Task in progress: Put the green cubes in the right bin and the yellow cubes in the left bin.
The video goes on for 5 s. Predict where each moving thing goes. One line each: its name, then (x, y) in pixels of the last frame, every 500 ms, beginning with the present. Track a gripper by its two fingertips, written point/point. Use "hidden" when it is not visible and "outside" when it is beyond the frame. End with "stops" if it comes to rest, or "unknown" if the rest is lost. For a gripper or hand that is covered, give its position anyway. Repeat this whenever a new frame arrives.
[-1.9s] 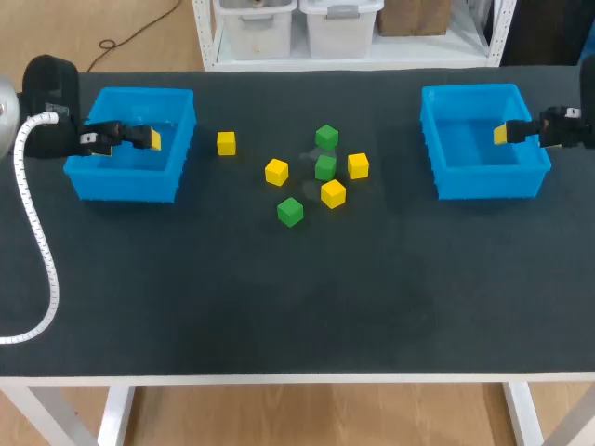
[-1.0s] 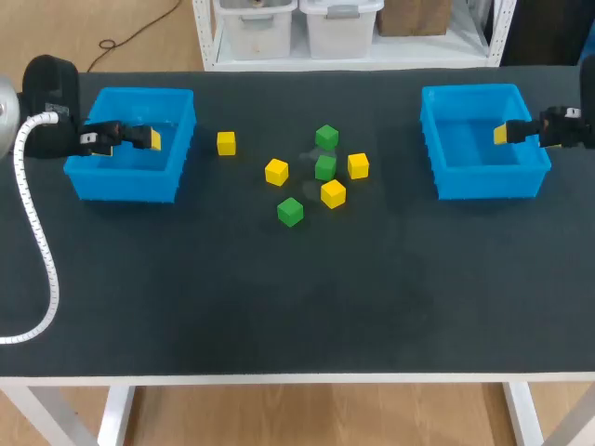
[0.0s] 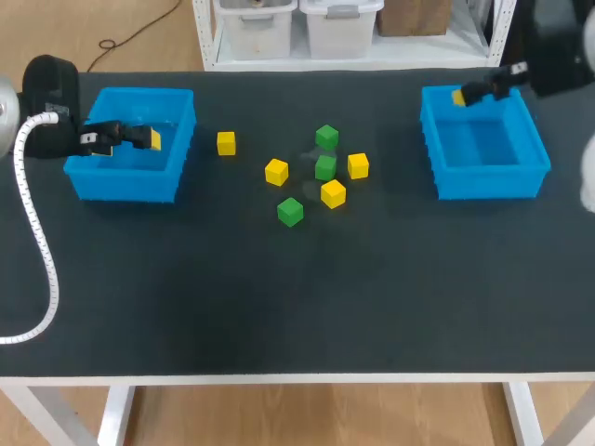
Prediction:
green cube: (326, 138) (326, 138) (326, 138) (326, 138) (326, 138) hidden hidden hidden (470, 63) (481, 99) (483, 143)
right gripper: (455, 98)/(498, 98) (412, 84)/(453, 79) (367, 85)/(406, 74) (330, 109)/(369, 96) (311, 135)/(353, 124) (315, 146)/(345, 135) (324, 127)/(347, 119) (392, 73)/(415, 66) (442, 67)/(465, 61) (470, 106)/(494, 98) (471, 115)/(513, 102)

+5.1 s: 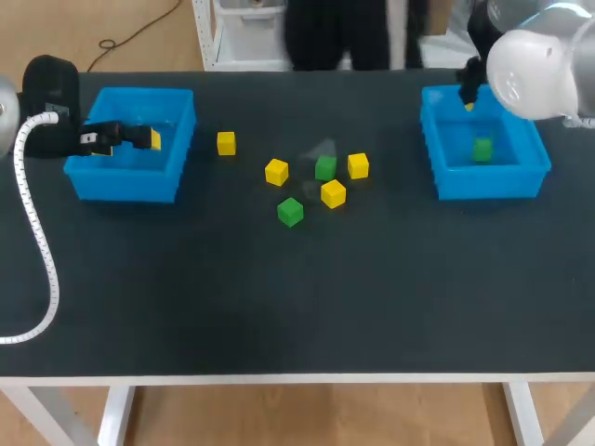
green cube: (325, 167) (325, 167) (325, 167) (325, 167) (330, 156) (335, 145) (351, 120) (450, 88) (470, 134) (451, 133) (443, 133)
right gripper: (469, 110)/(517, 97) (383, 95)/(428, 85) (341, 142)/(382, 132) (304, 156)/(350, 149) (313, 150)/(350, 143) (321, 144)/(351, 137) (338, 123)/(363, 116) (440, 92)/(462, 85) (460, 106)/(493, 99) (380, 122)/(421, 113) (303, 167)/(348, 158)

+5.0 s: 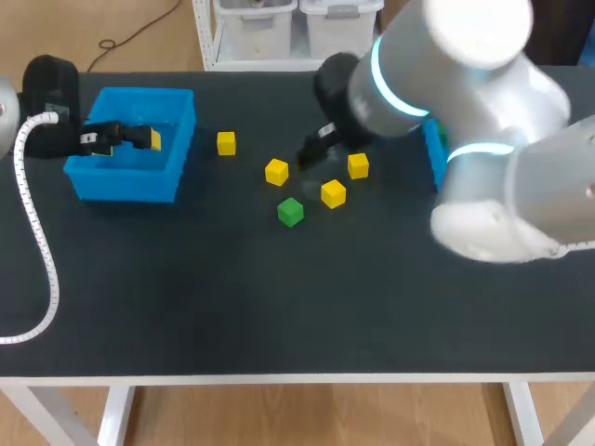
green cube: (290, 212) (290, 212) (290, 212) (290, 212) (293, 213) (343, 137) (425, 91) (466, 110) (482, 118) stops
left gripper: (159, 141)/(112, 152) (159, 141)/(112, 152) (159, 141)/(112, 152) (159, 141)/(112, 152) (159, 141)/(112, 152) (159, 141)/(112, 152) (159, 141)/(112, 152) (159, 141)/(112, 152) (168, 136)/(120, 143) (182, 126)/(135, 127) (196, 117)/(150, 111)
right gripper: (303, 167)/(348, 158) (253, 212)/(301, 199) (255, 221)/(305, 204) (268, 221)/(307, 204) (282, 218)/(305, 206) (331, 141)/(356, 131) (412, 85)/(443, 77) (455, 79)/(500, 73) (472, 77)/(522, 72) stops

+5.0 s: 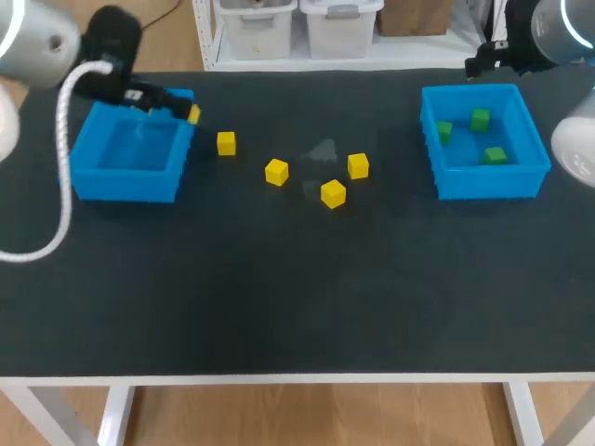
yellow cube: (226, 143) (226, 143) (226, 143) (226, 143) (226, 143) (230, 144) (232, 97) (126, 74) (108, 175) stops
left gripper: (196, 117)/(150, 111) (243, 118)/(193, 110) (257, 138)/(205, 125) (250, 140)/(199, 129) (250, 151)/(201, 140) (239, 151)/(218, 146) (238, 104)/(216, 96) (136, 79)/(112, 74) (149, 139)/(92, 131) (219, 131)/(165, 115) (270, 169)/(222, 148)

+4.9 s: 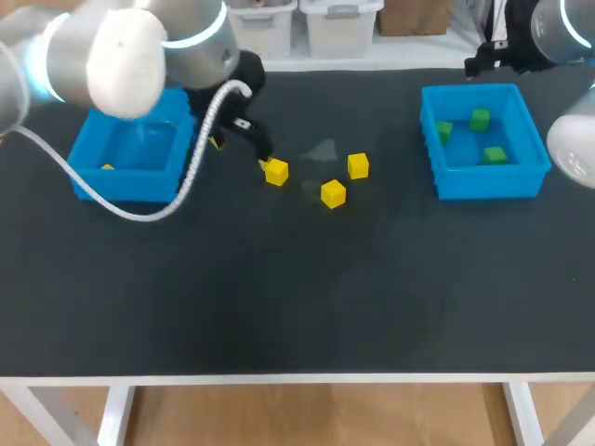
yellow cube: (276, 172) (276, 172) (274, 167) (265, 142) (180, 98) (151, 151) (150, 167) stops
yellow cube: (333, 193) (333, 193) (333, 193) (333, 193) (333, 193) (333, 193) (333, 193) (333, 193) (333, 193) (333, 193) (311, 179)
left gripper: (266, 169)/(218, 148) (287, 171)/(242, 150) (288, 174)/(253, 157) (273, 145)/(251, 134) (189, 98)/(167, 91) (159, 126)/(117, 120) (231, 136)/(183, 122) (307, 167)/(264, 146) (339, 192)/(295, 170) (339, 203)/(308, 185) (315, 191)/(293, 181)

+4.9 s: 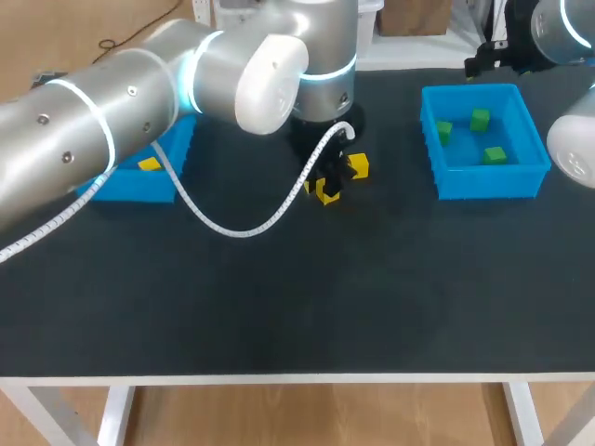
yellow cube: (327, 190) (248, 133) (165, 99) (164, 122) (164, 139) (164, 139) hidden hidden hidden hidden hidden
left gripper: (330, 202)/(309, 192) (253, 147)/(230, 138) (171, 115)/(148, 110) (234, 130)/(192, 118) (296, 144)/(240, 130) (354, 150)/(301, 141) (385, 148)/(333, 140) (387, 159)/(339, 143) (375, 170)/(335, 144) (361, 178)/(331, 144) (367, 186)/(342, 151)

